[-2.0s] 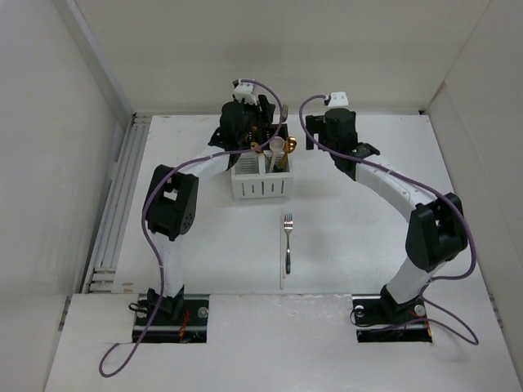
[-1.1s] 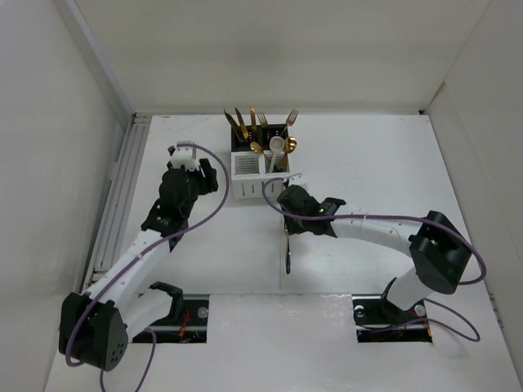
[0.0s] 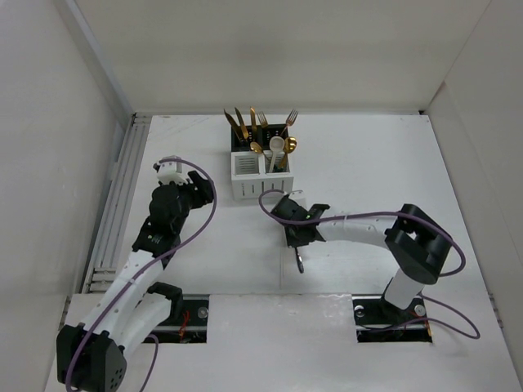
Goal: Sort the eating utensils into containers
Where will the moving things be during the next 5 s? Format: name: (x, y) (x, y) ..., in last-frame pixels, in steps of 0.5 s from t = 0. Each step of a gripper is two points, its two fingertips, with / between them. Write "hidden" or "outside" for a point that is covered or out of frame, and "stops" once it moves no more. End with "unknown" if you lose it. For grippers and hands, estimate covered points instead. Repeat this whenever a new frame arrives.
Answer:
silver fork: (294, 243) (319, 190) (294, 86) (276, 102) (281, 123) (285, 127) stops
white chopstick: (282, 248) (282, 248) (282, 248) (282, 248) (282, 248) (282, 248) (282, 248) (282, 246) (283, 243) (289, 243) (280, 195)
white chopstick: (281, 250) (281, 250) (281, 250) (281, 250) (281, 250) (281, 250) (281, 250) (280, 250) (277, 251) (263, 259) (259, 261)
robot's left gripper: (195, 183)/(211, 180) (195, 185)/(211, 182) (191, 170)/(208, 167) (187, 160)/(204, 156) (188, 157)/(205, 153) (187, 167)/(203, 163) (190, 182)/(204, 179) (190, 186)/(204, 182) stops
robot's right gripper: (295, 242)/(295, 242) (320, 192)/(320, 192) (294, 84)/(294, 84) (271, 101)/(271, 101) (268, 110)/(287, 104) (271, 121)/(286, 115) (284, 236)/(292, 233) (284, 246)/(291, 243) (281, 246)/(287, 244) (286, 243)/(286, 243) (290, 210)/(290, 210)

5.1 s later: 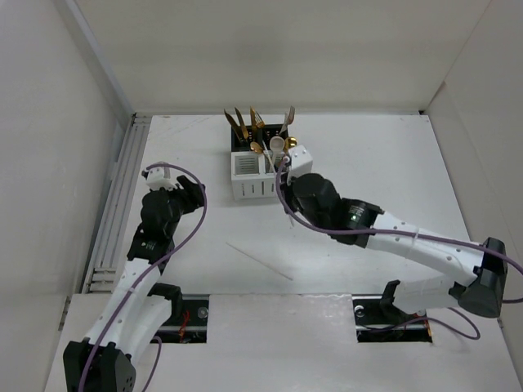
white chopstick: (278, 185) (236, 120) (236, 141) (240, 163) stops
white chopstick: (259, 261) (259, 261) (259, 261) (259, 261) (259, 261) (255, 264) (248, 260) (246, 235) (241, 198) (236, 162) (235, 155)
robot's left gripper: (187, 189)/(202, 185) (183, 191)/(198, 186) (179, 192)/(196, 187) (174, 184)/(192, 179) (169, 187)/(187, 181) (168, 187)/(186, 181) (169, 189)/(186, 184) (162, 192)/(179, 185) (164, 193)/(181, 185) (161, 190)/(178, 182) (157, 184)/(174, 176)
robot's right gripper: (280, 188)/(280, 188) (240, 126)/(240, 126) (234, 145)/(238, 141) (229, 157)/(249, 138) (252, 256)/(264, 236) (256, 269)/(266, 255) (248, 265)/(248, 265) (244, 190)/(244, 190) (237, 131)/(237, 131) (232, 151)/(243, 143) (261, 89)/(290, 79)

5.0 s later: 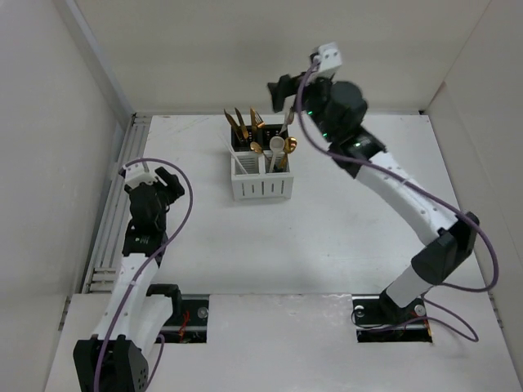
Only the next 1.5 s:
robot's right gripper: (271, 82)/(302, 73) (401, 149)/(431, 157) (426, 139)/(457, 155) (425, 143)/(456, 158)

